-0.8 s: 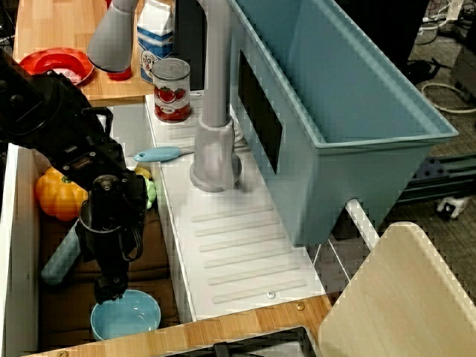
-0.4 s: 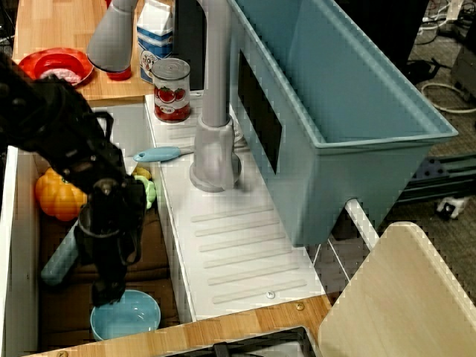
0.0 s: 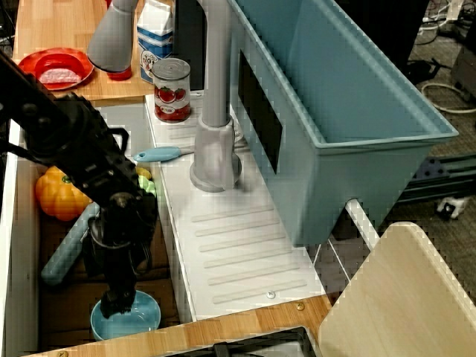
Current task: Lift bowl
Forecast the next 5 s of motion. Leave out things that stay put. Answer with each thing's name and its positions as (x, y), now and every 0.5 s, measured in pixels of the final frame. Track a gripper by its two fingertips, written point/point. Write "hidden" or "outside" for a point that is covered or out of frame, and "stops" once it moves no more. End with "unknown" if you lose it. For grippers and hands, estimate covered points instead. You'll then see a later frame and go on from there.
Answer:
blue bowl: (126, 318) (126, 318) (125, 318) (115, 314) (107, 311) (104, 309) (100, 307) (98, 304) (100, 292) (97, 283) (89, 274)
black robot gripper: (118, 313)/(98, 277) (127, 324)/(107, 287) (122, 325)/(103, 289) (110, 316)/(99, 289) (102, 308)/(95, 288) (99, 302)/(93, 284) (95, 296)/(90, 280) (93, 289)/(89, 276) (94, 276)/(91, 263) (91, 267)/(88, 254) (83, 257)/(80, 244)

